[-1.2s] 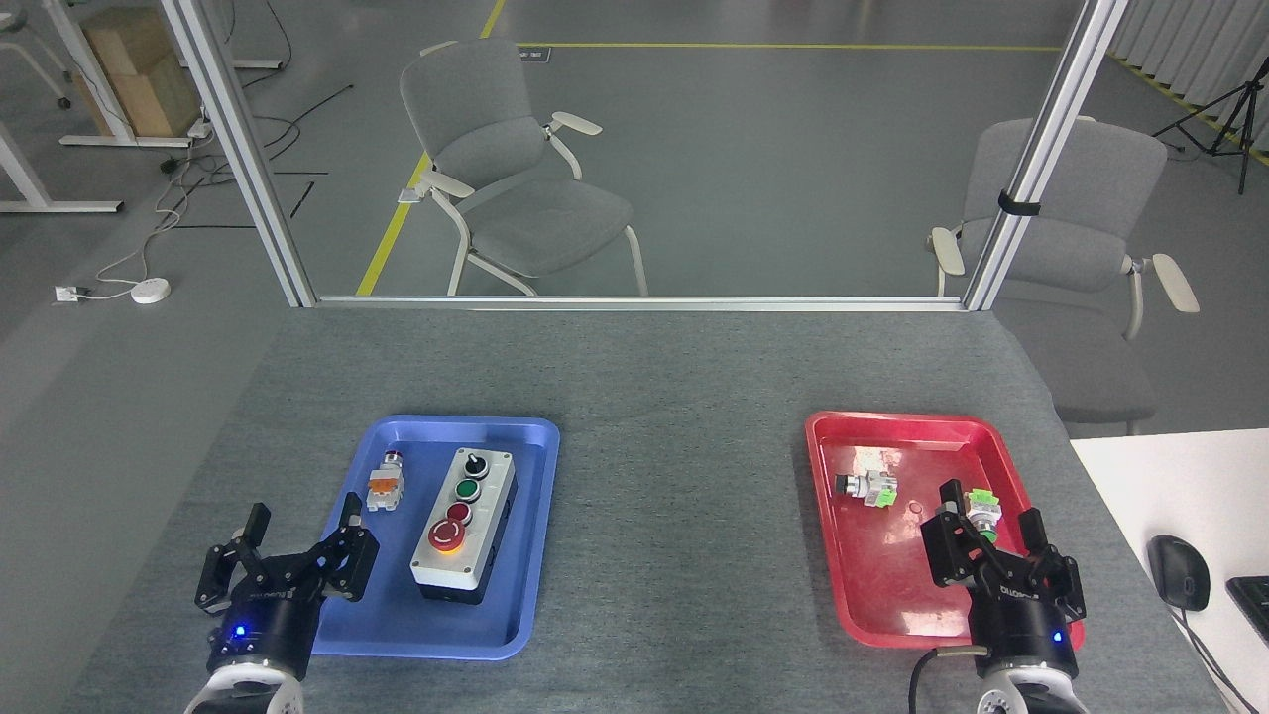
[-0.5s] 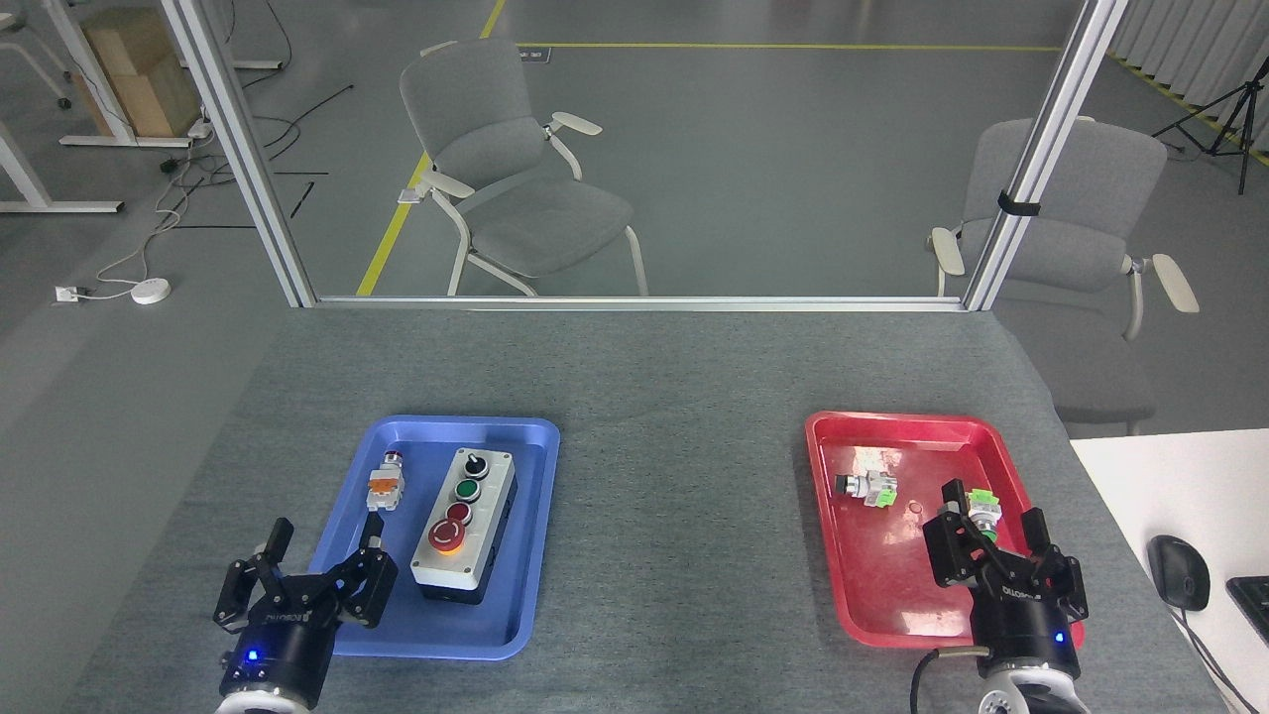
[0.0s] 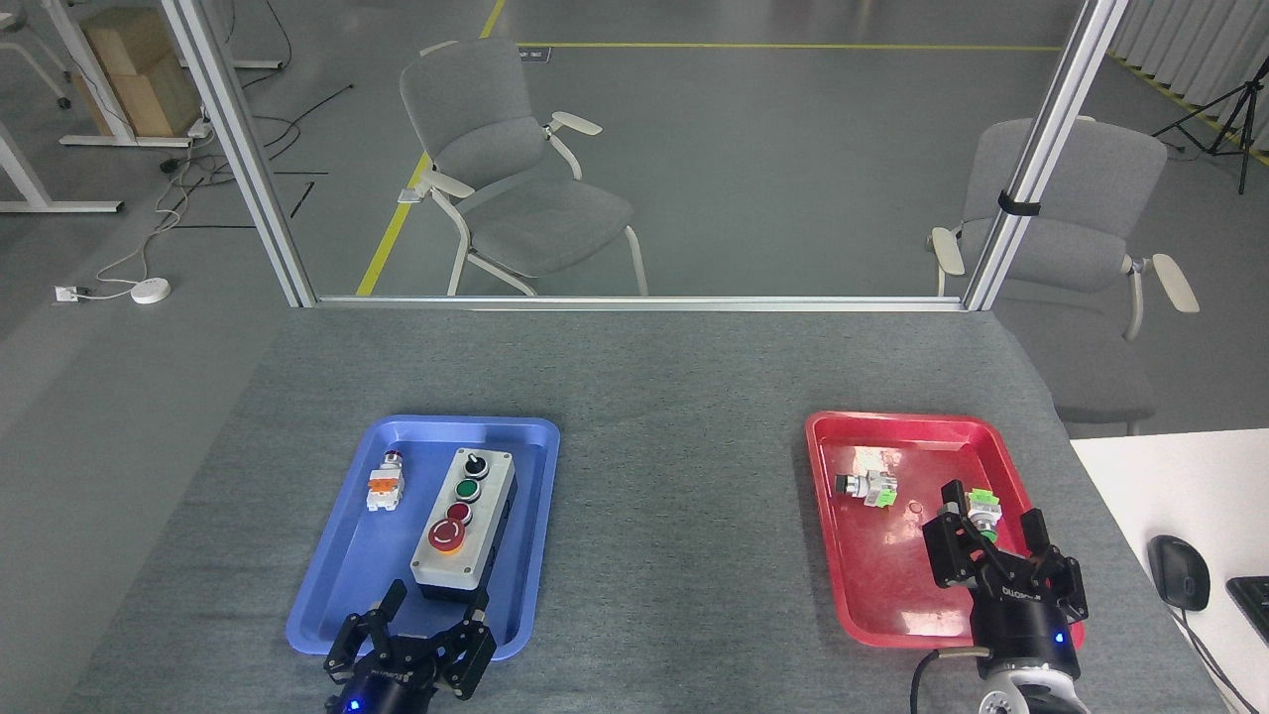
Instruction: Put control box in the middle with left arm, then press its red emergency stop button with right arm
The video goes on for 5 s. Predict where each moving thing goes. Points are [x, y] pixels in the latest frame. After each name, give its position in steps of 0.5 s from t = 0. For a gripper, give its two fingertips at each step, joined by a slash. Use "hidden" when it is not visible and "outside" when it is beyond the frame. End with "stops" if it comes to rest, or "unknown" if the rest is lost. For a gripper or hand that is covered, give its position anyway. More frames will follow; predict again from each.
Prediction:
grey control box with buttons: [464, 524] [465, 520] [469, 515] [475, 511] [481, 495] [565, 492] [664, 513] [681, 533] [680, 544] stops
robot's left gripper: [403, 580]/[477, 585] [401, 555]/[472, 555] [421, 546]/[492, 548] [439, 528]/[501, 528] [474, 525]/[476, 525] [519, 469]/[519, 469] [668, 527]/[668, 527] [656, 545]/[694, 559] [635, 546]/[703, 570] [552, 587]/[620, 623] [355, 519]/[430, 522]
robot's right gripper: [1025, 504]/[952, 481] [1025, 505]/[952, 482] [1024, 505]/[951, 482] [1024, 506]/[951, 484] [1024, 506]/[951, 485] [1022, 506]/[950, 484] [1022, 505]/[950, 484] [1021, 503]/[954, 483] [988, 481]/[988, 481] [843, 411]/[843, 411] [660, 471]/[660, 471]

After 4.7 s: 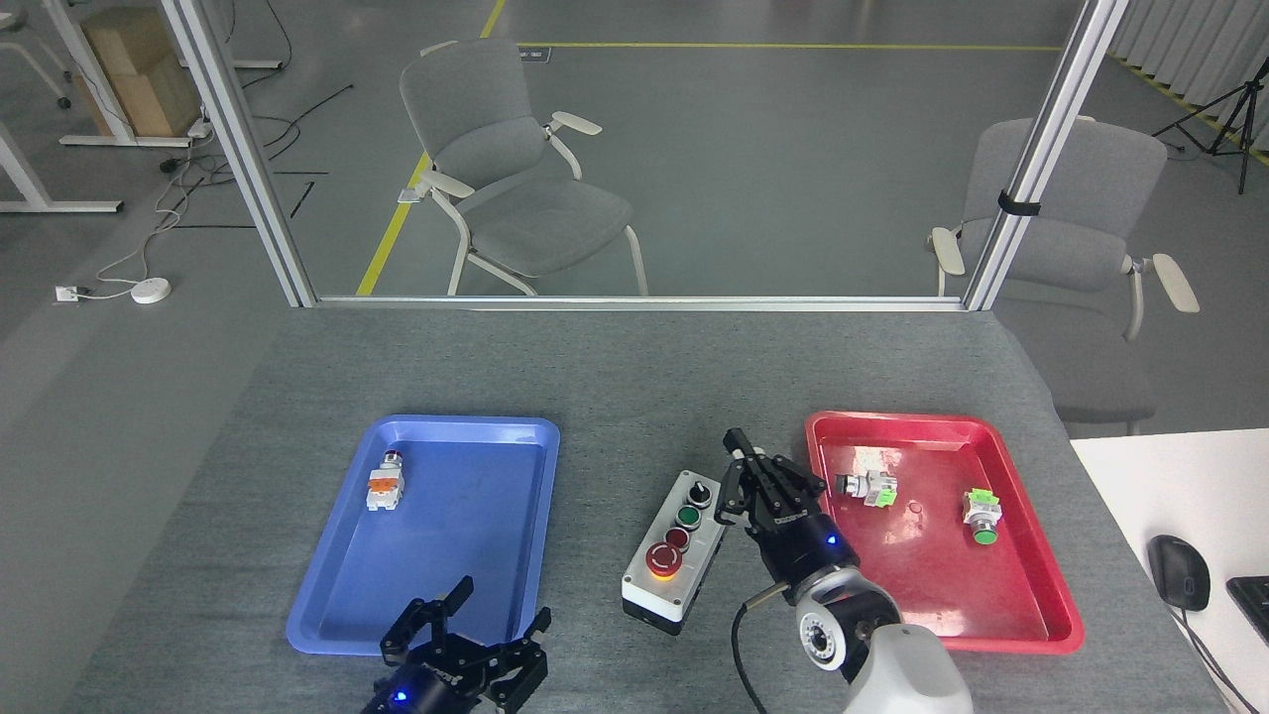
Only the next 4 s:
robot's left gripper: [477, 581]/[548, 608] [322, 480]/[395, 474] [315, 453]/[386, 441] [312, 465]/[384, 453] [299, 464]/[373, 450] [310, 497]/[384, 484] [324, 506]/[397, 493] stops
robot's right gripper: [733, 430]/[733, 430] [650, 482]/[650, 482] [653, 519]/[653, 519] [645, 531]/[645, 531] [658, 479]/[658, 479] [627, 521]/[627, 521] [643, 526]/[629, 530] [815, 400]/[749, 397] [946, 521]/[871, 508]

